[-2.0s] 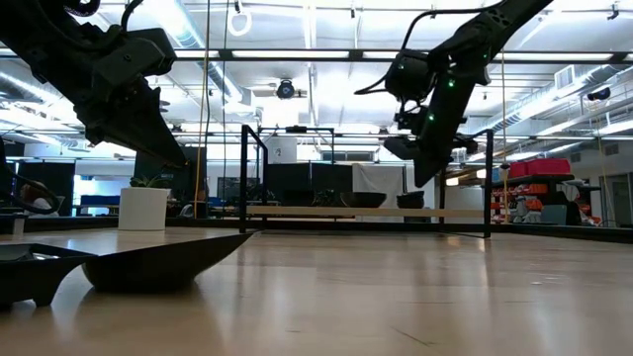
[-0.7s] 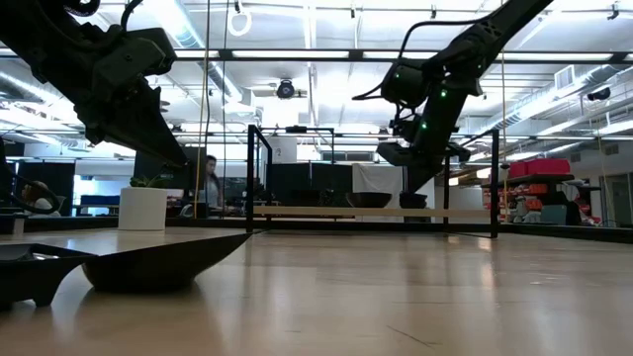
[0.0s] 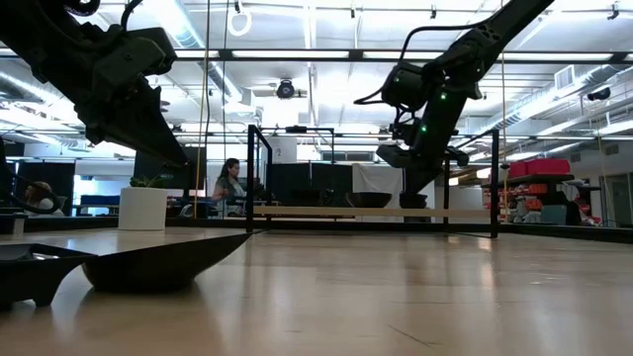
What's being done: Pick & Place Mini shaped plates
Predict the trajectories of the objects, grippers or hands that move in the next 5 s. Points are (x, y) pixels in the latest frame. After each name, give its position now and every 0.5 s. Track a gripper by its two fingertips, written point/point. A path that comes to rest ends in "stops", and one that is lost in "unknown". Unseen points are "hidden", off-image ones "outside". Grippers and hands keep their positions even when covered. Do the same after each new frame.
black square footed mini plate: (28, 273) (28, 273) (28, 273) (28, 273) (28, 273) (28, 273) (28, 273) (29, 273) (33, 273) (37, 273) (41, 273)
robot's left gripper: (184, 162)/(185, 161) (184, 162)/(185, 161) (184, 162)/(185, 161) (184, 162)/(185, 161) (167, 162)/(167, 161) outside outside outside outside outside outside
robot's right gripper: (408, 196)/(408, 196) (408, 198)/(409, 198) (402, 180)/(402, 180) (342, 122)/(343, 122) (320, 77)/(320, 82) (334, 44)/(334, 56) (332, 44)/(333, 56) (335, 55)/(336, 66) (337, 59)/(337, 69) (337, 73)/(338, 81) (336, 73)/(338, 82)

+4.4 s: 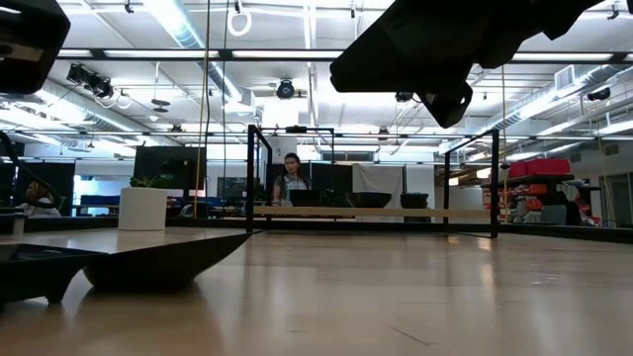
black teardrop-shaped mini plate: (161, 263) (166, 263) (170, 262) (178, 262) (191, 261) (196, 260) stops
black square footed mini plate: (37, 273) (40, 273) (43, 273) (46, 273) hidden hidden hidden (310, 168) (305, 187) (305, 192) (305, 193)
robot's left gripper: outside outside outside outside (29, 2)/(27, 2) (325, 83)/(325, 83) (313, 136)/(313, 136) (311, 162)/(311, 162) (307, 178)/(307, 178) (305, 175)/(304, 180) (322, 155)/(323, 161)
robot's right gripper: (337, 73)/(338, 81) (336, 73)/(337, 82) (337, 75)/(338, 83) (337, 75)/(338, 83) (379, 38)/(377, 51) (490, 60)/(481, 72) (483, 70)/(475, 80) (467, 78)/(461, 88) stops

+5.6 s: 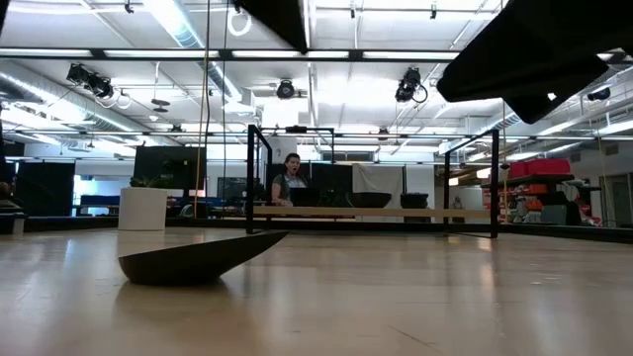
black teardrop-shaped mini plate: (196, 260) (196, 260) (201, 259) (194, 260) (195, 259) (207, 255) (216, 253) (219, 252) (222, 251) (235, 231) (324, 110)
robot's left gripper: (323, 53)/(320, 55) (34, 175)/(8, 177) (87, 271)/(65, 273) (101, 272)/(82, 273) outside (120, 251)/(108, 252) (213, 224)/(207, 224) (185, 128)/(179, 123) (148, 122)/(142, 119) (148, 121)/(143, 119) (153, 98)/(150, 94)
robot's right gripper: (449, 80)/(444, 90) (385, 88)/(384, 101) (290, 207)/(288, 219) (238, 231)/(238, 232) (285, 231)/(285, 231) (283, 216)/(288, 220) (278, 208)/(303, 230) (244, 202)/(269, 218) (227, 235)/(241, 239) (238, 235)/(239, 235) (331, 100)/(331, 100)

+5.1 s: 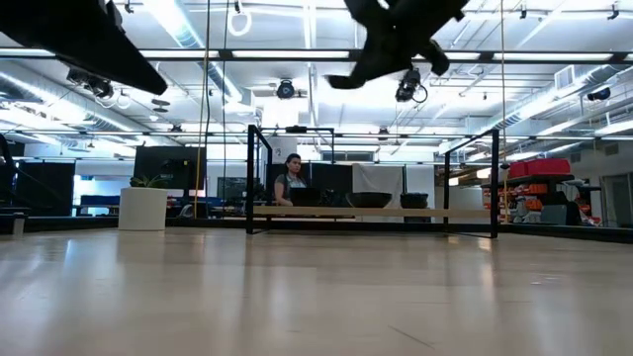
black teardrop-shaped mini plate: (345, 81) (392, 150) (414, 176) (417, 190) (419, 194) stops
robot's left gripper: (161, 91)/(158, 88) (173, 86)/(173, 83) (181, 115)/(180, 113) (182, 113)/(182, 112) (182, 113)/(182, 111) (184, 111)/(184, 109) stops
robot's right gripper: (348, 84)/(348, 84) (392, 145)/(392, 145) (425, 175)/(426, 175) (427, 184)/(428, 184) (414, 182)/(427, 182) (376, 154)/(383, 155) (408, 175)/(409, 175) (416, 182)/(416, 182) (414, 196)/(414, 196) (431, 187)/(431, 187) (436, 192)/(436, 192)

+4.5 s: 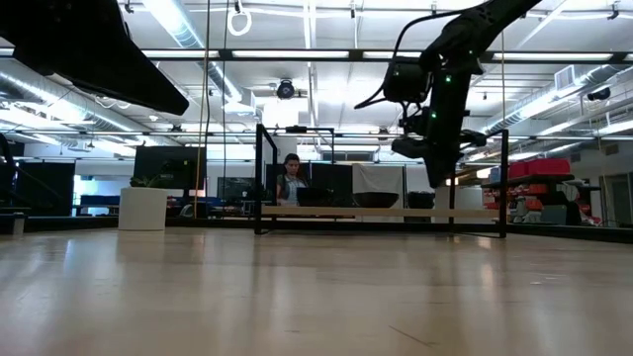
robot's right gripper: (431, 187)/(431, 187) (436, 192)/(436, 192) (426, 187)/(426, 186) (404, 184)/(404, 184) (409, 189)/(409, 189) (406, 186)/(406, 186) (414, 197)/(414, 197) (416, 202)/(417, 202) (417, 189)/(417, 189) (398, 122)/(398, 122) (499, 54)/(498, 55)

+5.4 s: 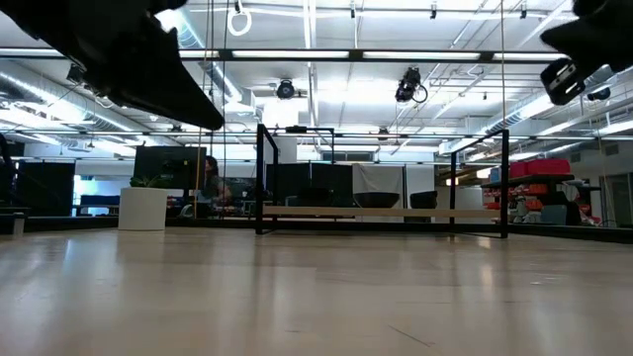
robot's left gripper: (216, 124)/(219, 122) (235, 129)/(238, 127) (235, 129)/(238, 127) (233, 128)/(236, 126) (214, 126)/(213, 124) (248, 130)/(248, 130) (223, 50)/(223, 50) (181, 66)/(181, 66) (156, 82)/(156, 82) (158, 90)/(158, 90) (160, 80)/(158, 77)
robot's right gripper: (541, 41)/(541, 41) (542, 36)/(542, 37) (520, 64)/(519, 64) (502, 90)/(502, 91) (503, 91)/(501, 92) (505, 82)/(503, 83) (510, 68)/(508, 70) stops

